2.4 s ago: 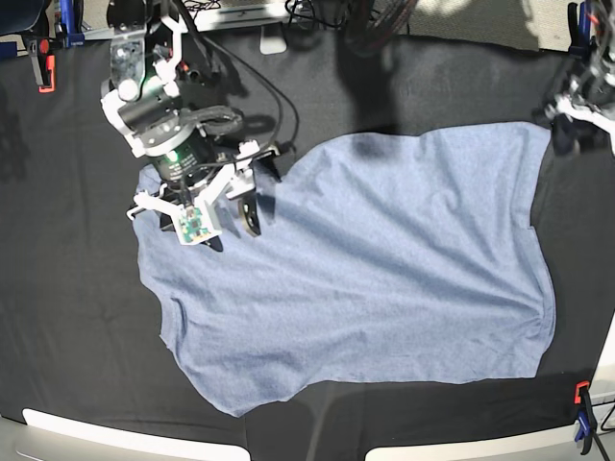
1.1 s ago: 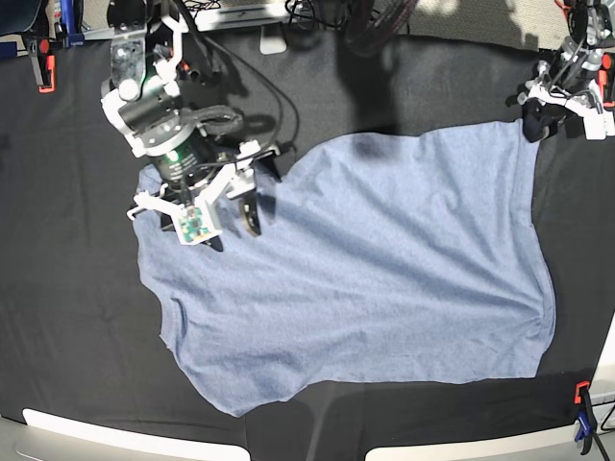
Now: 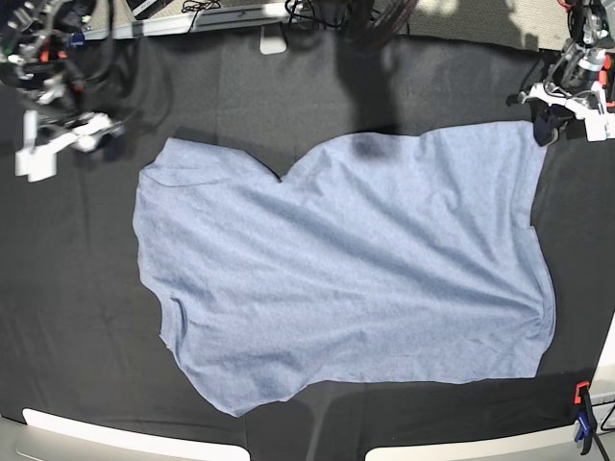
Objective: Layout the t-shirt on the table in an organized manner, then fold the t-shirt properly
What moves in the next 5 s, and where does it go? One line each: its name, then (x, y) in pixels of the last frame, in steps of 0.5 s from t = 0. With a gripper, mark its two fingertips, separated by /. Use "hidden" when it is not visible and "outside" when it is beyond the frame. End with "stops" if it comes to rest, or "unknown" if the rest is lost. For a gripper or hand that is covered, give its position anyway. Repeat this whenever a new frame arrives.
blue t-shirt: (347, 266) (347, 266) (347, 266) (337, 264) (333, 243) (332, 227) (332, 216) stops
robot's left gripper: (543, 141)/(542, 141) (543, 141)/(542, 141) (543, 141)/(542, 141) (566, 165)/(565, 165) (587, 169)/(586, 169) (586, 115)/(585, 115) (578, 91)/(577, 91) (587, 88)/(570, 89) (595, 115)/(577, 116) (598, 140)/(581, 142) (597, 139)/(580, 141)
robot's right gripper: (120, 157)/(101, 151) (166, 160)/(147, 156) (176, 172)/(171, 171) (117, 182)/(116, 182) (108, 121)/(107, 121) (112, 89)/(112, 89) (113, 90)/(112, 90) (124, 90)/(102, 90) (94, 152)/(72, 153) (151, 308)/(129, 309) (157, 382)/(135, 379)

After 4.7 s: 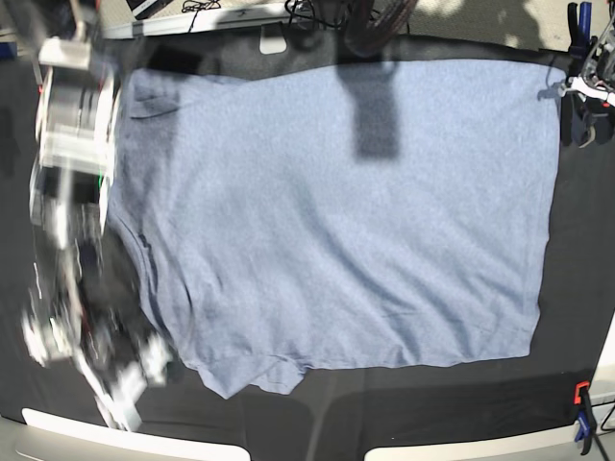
robot's left gripper: (598, 140)/(580, 142) (597, 139)/(580, 141) (598, 139)/(580, 141) (592, 119)/(574, 119) (593, 106)/(575, 108) (592, 91)/(575, 94) (581, 84)/(565, 87) (575, 68)/(561, 72) (571, 91)/(557, 94) (576, 84)/(561, 87) (548, 79)/(534, 80)
robot's right gripper: (173, 371)/(151, 372) (138, 342)/(117, 339) (119, 307)/(100, 304) (71, 303)/(57, 298) (93, 287)/(78, 287) (50, 215)/(34, 213) (72, 176)/(55, 174) (106, 179)/(89, 179) (158, 181)/(140, 184) stops

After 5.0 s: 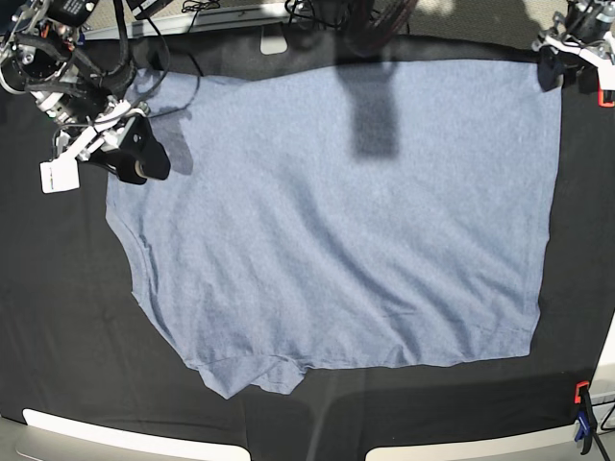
blue t-shirt: (332, 214) (332, 214) (332, 214) (332, 214) (332, 214) (332, 214) (334, 216) (334, 241) (334, 251) (334, 255) (334, 259)
robot's left gripper: (548, 79)/(534, 80) (544, 81)/(543, 81) (544, 82)/(544, 83) (545, 84)/(544, 84) (545, 84)/(544, 84) (545, 84)/(544, 84) (549, 88)/(548, 88) (571, 140)/(571, 140) (585, 186)/(584, 186) stops
robot's right gripper: (158, 180)/(140, 183) (158, 180)/(140, 183) (166, 151)/(148, 154) (129, 116)/(114, 113) (132, 77)/(114, 75) (154, 82)/(137, 80) (173, 88)/(166, 88) (135, 165)/(134, 165) (158, 228)/(157, 228) (174, 232)/(154, 235) (158, 178)/(140, 175)

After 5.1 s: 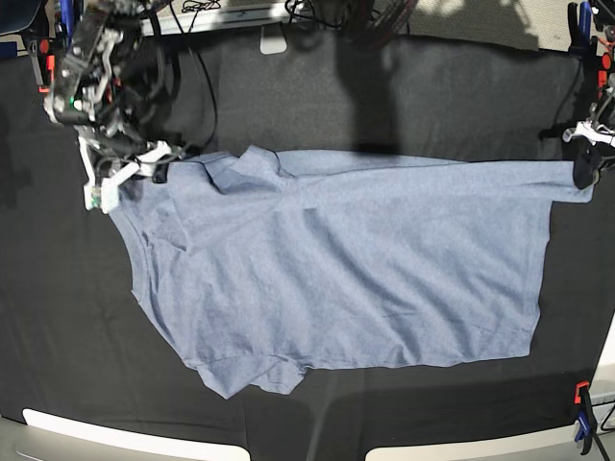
blue t-shirt: (334, 260) (334, 260) (334, 260) (334, 260) (335, 260) (339, 251) (350, 225) (357, 209) (357, 209) (356, 206) (352, 218)
robot's left gripper: (582, 183)/(582, 183) (582, 183)/(582, 183) (582, 181)/(581, 182) (582, 181)/(581, 181) (582, 181)/(581, 181) (576, 153)/(575, 153) (603, 103)/(603, 103) (603, 95)/(602, 96) (606, 101)/(605, 101) stops
robot's right gripper: (162, 181)/(144, 179) (186, 177)/(169, 176) (171, 189)/(156, 187) (192, 185)/(176, 184) (195, 184)/(194, 184) (155, 159)/(154, 159) (149, 87)/(148, 88) (169, 61)/(168, 61) (172, 62)/(171, 62) (191, 8)/(190, 8) (230, 17)/(229, 17)

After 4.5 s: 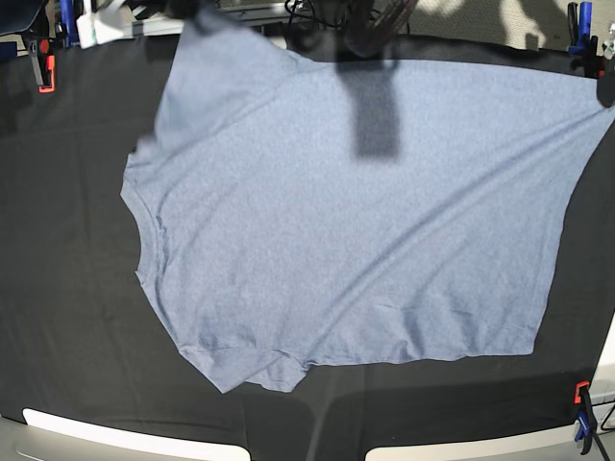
blue t-shirt: (356, 206) (352, 218) (349, 230) (346, 241) (345, 244) (344, 246) (343, 249) (342, 252) (342, 256) stops
robot's left gripper: (606, 101)/(605, 101) (606, 101)/(606, 102) (612, 134)/(611, 134) (598, 162)/(597, 162) (601, 180)/(601, 181) (601, 186)/(600, 186) (578, 203)/(577, 203) (592, 213)/(592, 213) (574, 214)/(573, 215) (575, 218)/(574, 218) (570, 211)/(558, 215)
robot's right gripper: (191, 8)/(190, 8) (230, 17)/(229, 17) (195, 119)/(194, 119) (167, 178)/(166, 178) (194, 196)/(194, 196) (220, 240)/(219, 240) (210, 264)/(210, 264) (204, 272)/(204, 273) (178, 274)/(177, 274) (166, 275)/(165, 276) (184, 262)/(166, 267)

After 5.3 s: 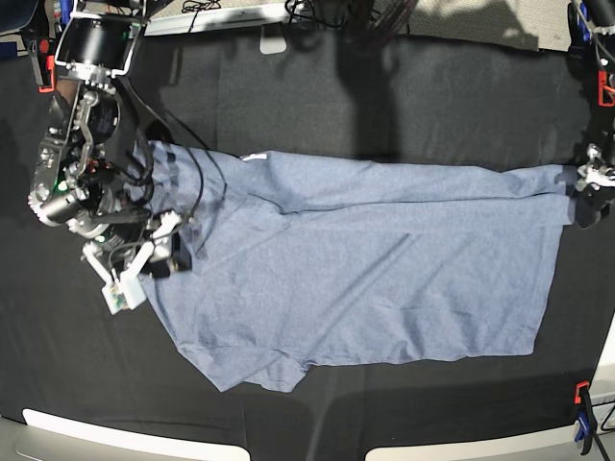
robot's left gripper: (585, 214)/(575, 219) (549, 198)/(538, 202) (549, 198)/(538, 202) (548, 196)/(537, 199) stops
robot's right gripper: (185, 273)/(166, 278) (188, 300)/(172, 300) (194, 268)/(179, 267) (194, 281)/(191, 281) (191, 299)/(191, 299) (200, 293)/(181, 296) (195, 300)/(171, 299) (213, 274)/(189, 272) (212, 273)/(188, 271) (209, 266)/(189, 265) (202, 276)/(200, 276)

